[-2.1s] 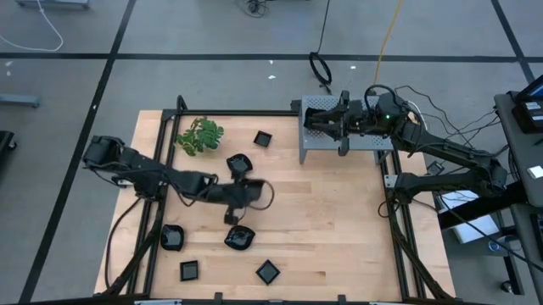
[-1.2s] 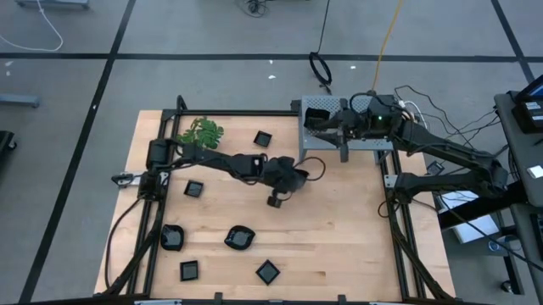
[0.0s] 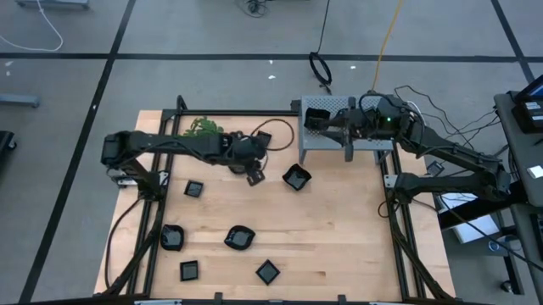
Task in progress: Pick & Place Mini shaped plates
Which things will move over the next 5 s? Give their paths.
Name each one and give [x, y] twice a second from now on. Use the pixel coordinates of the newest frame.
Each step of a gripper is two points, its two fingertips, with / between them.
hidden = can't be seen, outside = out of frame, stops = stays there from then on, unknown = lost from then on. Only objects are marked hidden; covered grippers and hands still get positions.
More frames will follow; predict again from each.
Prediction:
black leaf-shaped dish: [239, 164] hidden hidden hidden hidden hidden hidden hidden [271, 173] [292, 187] [299, 201]
robot's left gripper: [255, 156]/[259, 163] [236, 162]/[239, 168] [240, 167]/[241, 174] [242, 168]/[243, 175] [253, 172]/[254, 179] [248, 176]/[249, 185] [251, 175]/[251, 181] [253, 178]/[253, 178] [269, 180]/[269, 181] [298, 199]/[298, 199] [308, 217]/[308, 218]
robot's right gripper: [320, 130]/[321, 123] [321, 124]/[322, 118] [321, 124]/[322, 117] [321, 124]/[322, 118] [321, 124]/[322, 118] [321, 124]/[322, 118] [321, 124]/[322, 118] [323, 118]/[325, 112] [317, 125]/[319, 121] [317, 147]/[317, 142] [323, 154]/[323, 148]

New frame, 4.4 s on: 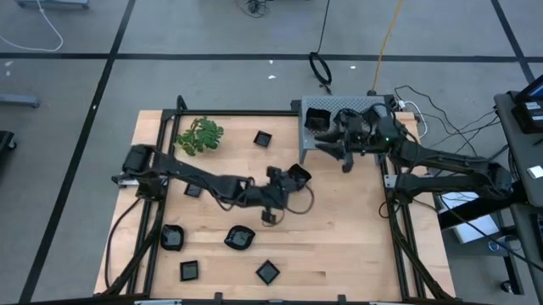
black leaf-shaped dish: [290, 185] [298, 198] [305, 212] [306, 215] stops
black leaf-shaped dish: [239, 237] [239, 237] [239, 237] [239, 237] [239, 237] [239, 237] [239, 237] [248, 236] [262, 235] [273, 234] [272, 234]
robot's left gripper: [290, 192]/[290, 193] [310, 216]/[310, 217] [307, 217]/[307, 218] [310, 215]/[310, 220] [298, 203]/[299, 212] [258, 225]/[262, 231] [247, 236]/[255, 242] [247, 234]/[255, 240] [261, 237]/[262, 237] [291, 226]/[291, 226] [269, 221]/[270, 222]
robot's right gripper: [316, 144]/[316, 138] [322, 154]/[321, 148] [325, 155]/[324, 149] [325, 155]/[324, 149] [324, 155]/[324, 149] [324, 159]/[323, 153] [322, 161]/[322, 155] stops

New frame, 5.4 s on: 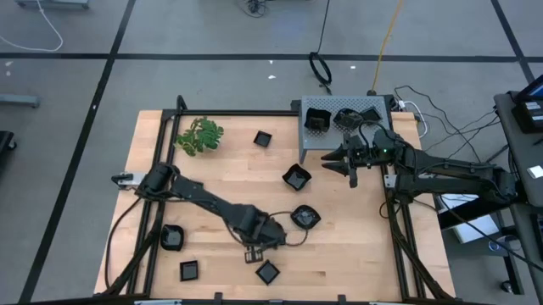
black leaf-shaped dish: [305, 217] [305, 217] [305, 217] [305, 217] [307, 216] [319, 210] [328, 205] stops
black leaf-shaped dish: [272, 234] [272, 234] [272, 234] [272, 234] [287, 226] [294, 220] [299, 215] stops
robot's left gripper: [251, 237]/[251, 239] [277, 235]/[277, 236] [274, 224]/[274, 225] [254, 238]/[255, 239] [274, 229]/[275, 231] [290, 229]/[291, 230] [270, 267]/[271, 268] [246, 250]/[248, 254] [252, 256]/[259, 262] [259, 257]/[265, 264] [261, 262]/[266, 269]

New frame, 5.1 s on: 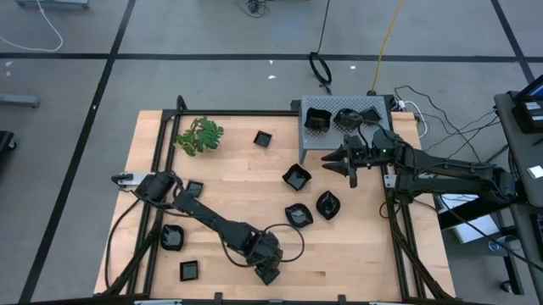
small black square dish: [268, 272] [268, 272] [285, 250] [306, 233] [324, 219] [325, 230] [307, 248] [302, 250] stops
robot's left gripper: [261, 263]/[265, 270] [267, 264]/[267, 265] [285, 243]/[285, 244] [320, 211]/[320, 212] [323, 212]/[323, 212] [323, 222]/[323, 222] [303, 241]/[304, 242] [298, 243]/[299, 244] [300, 237]/[302, 240] [300, 231]/[303, 234] [247, 191]/[251, 195]

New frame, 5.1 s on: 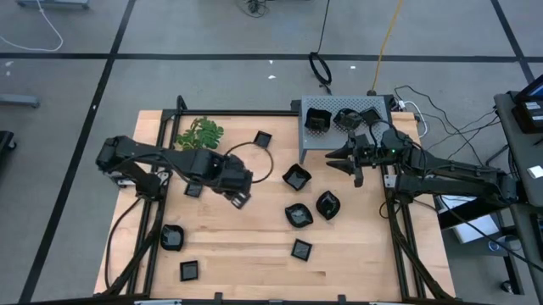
small black square dish: [193, 189] [193, 189] [193, 189] [193, 189] [195, 188] hidden hidden hidden [275, 193] stops
robot's left gripper: [229, 185]/[234, 189] [199, 191]/[204, 195] [193, 194]/[199, 196] [199, 188]/[203, 191] [211, 193]/[211, 194] [275, 186]/[275, 186] [275, 199]/[275, 199] [275, 196]/[277, 200] [280, 188]/[283, 196] [273, 164]/[277, 172] [271, 154]/[275, 162]
robot's right gripper: [327, 162]/[326, 156] [326, 154]/[327, 149] [326, 154]/[327, 149] [327, 148]/[328, 142] [327, 147]/[328, 142] [327, 148]/[328, 143] [327, 148]/[328, 143] [326, 148]/[328, 143] [326, 154]/[328, 149] [344, 189]/[347, 185] [335, 198]/[339, 194]

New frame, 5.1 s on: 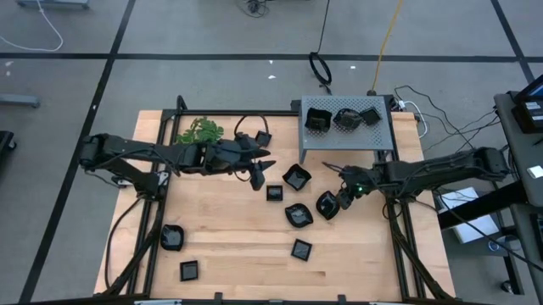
black leaf-shaped dish: [328, 205] [329, 206] [329, 207] [324, 198] [335, 166] [346, 133] [355, 107] [353, 108] [350, 109] [349, 115] [347, 121]
robot's left gripper: [271, 153]/[275, 161] [271, 153]/[275, 161] [271, 153]/[275, 161] [271, 153]/[275, 161] [269, 147]/[273, 155] [267, 137]/[272, 146] [267, 131]/[271, 139] stops
robot's right gripper: [334, 198]/[338, 194] [331, 200]/[335, 196] [332, 203]/[332, 202] [323, 185]/[323, 185] [325, 151]/[325, 151] [354, 111]/[354, 111] [368, 106]/[368, 106] [362, 109]/[362, 109] [361, 110]/[361, 110] [360, 109]/[363, 111] [330, 122]/[332, 119]

